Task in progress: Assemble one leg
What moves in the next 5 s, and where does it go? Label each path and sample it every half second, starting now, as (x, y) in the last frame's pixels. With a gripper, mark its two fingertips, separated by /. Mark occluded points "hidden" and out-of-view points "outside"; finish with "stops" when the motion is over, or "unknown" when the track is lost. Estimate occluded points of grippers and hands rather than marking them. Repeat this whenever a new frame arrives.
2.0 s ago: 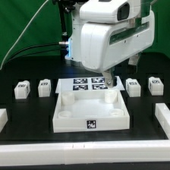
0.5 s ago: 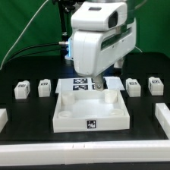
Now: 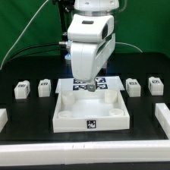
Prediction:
white square tabletop: (91, 110) (91, 110) (91, 110) (91, 110) (90, 110) (90, 110) (90, 110) (98, 113) (113, 120) (125, 124) (127, 125)
gripper: (93, 89)/(101, 77) (95, 92)/(99, 80) (98, 92)/(97, 80) (98, 100)/(97, 87) (98, 102)/(97, 90) (98, 97)/(97, 95) (98, 96)/(97, 95) (103, 98)/(103, 97) (118, 104)/(118, 102) (128, 106)/(127, 104) (129, 108)/(128, 106)

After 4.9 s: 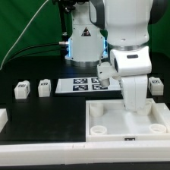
gripper: (129, 108)/(128, 106) (130, 109)/(130, 107) (131, 114)/(128, 102) (131, 115)/(128, 101) (135, 93)/(132, 81) (132, 91)/(133, 79) (128, 90)/(142, 81) (133, 87)/(158, 82) (147, 83)/outside (148, 83)/outside (147, 81)/outside

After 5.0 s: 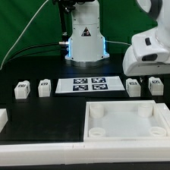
white table leg with tags: (156, 86) (156, 86) (156, 86) (156, 86) (156, 86) (156, 86) (155, 85) (148, 70) stops
gripper: (147, 81)/outside (149, 83)/outside (147, 84)/outside (149, 87)/outside (146, 90)/(168, 88) (151, 89)/(161, 89) (151, 89)/(161, 88) (144, 72)/(155, 72) (142, 70)/(154, 69) (143, 70)/(155, 69) (142, 66)/(155, 64)

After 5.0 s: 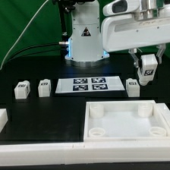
white table leg with tags: (147, 69) (147, 69) (153, 75) (153, 77) (156, 80) (160, 88) (160, 94) (160, 97) (161, 102) (161, 108) (161, 113)
gripper: (142, 66)/(155, 64) (141, 66)/(154, 64) (147, 71)/(161, 68) (148, 73)/(162, 70) (146, 75)/(160, 72) (155, 83)/outside (154, 87)/(168, 84) (154, 90)/(168, 87) (155, 95)/outside (154, 102)/(168, 99) (155, 106)/outside

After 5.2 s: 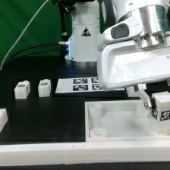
white table leg with tags: (162, 115) (161, 115) (160, 113) (160, 113) (160, 113) (160, 113) (160, 113) (160, 113) (159, 113) stops
gripper: (155, 108)/outside (154, 108)/(168, 105) (146, 108)/outside (143, 107)/outside (144, 100)/outside (148, 101)/outside (142, 103)/outside (142, 102)/outside (144, 106)/outside (152, 105)/(168, 101) (151, 105)/(167, 102)

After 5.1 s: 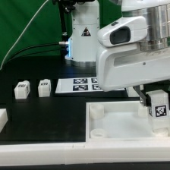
white table leg with tags: (158, 113) (158, 113) (160, 114) (163, 115) (163, 115) (163, 115) (163, 115) (163, 115) (163, 115) (161, 115) (160, 115)
gripper: (151, 105)/(167, 102) (150, 105)/(166, 105) (154, 103)/(166, 107) (152, 101)/outside (150, 105)/outside (152, 107)/outside (151, 108)/outside (159, 106)/outside (159, 105)/outside (157, 104)/outside (156, 104)/outside

